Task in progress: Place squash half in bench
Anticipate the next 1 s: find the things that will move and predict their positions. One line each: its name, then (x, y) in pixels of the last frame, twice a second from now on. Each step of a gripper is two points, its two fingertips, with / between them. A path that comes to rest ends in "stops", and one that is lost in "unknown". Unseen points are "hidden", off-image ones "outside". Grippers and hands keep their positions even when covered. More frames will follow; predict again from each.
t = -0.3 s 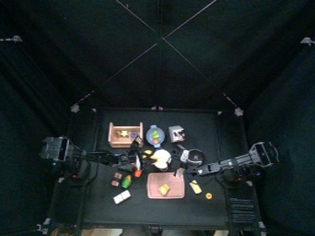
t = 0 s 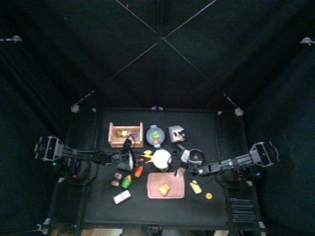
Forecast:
left gripper: (153, 158)/(152, 161) (140, 143)/(139, 146) (131, 134)/(130, 135)

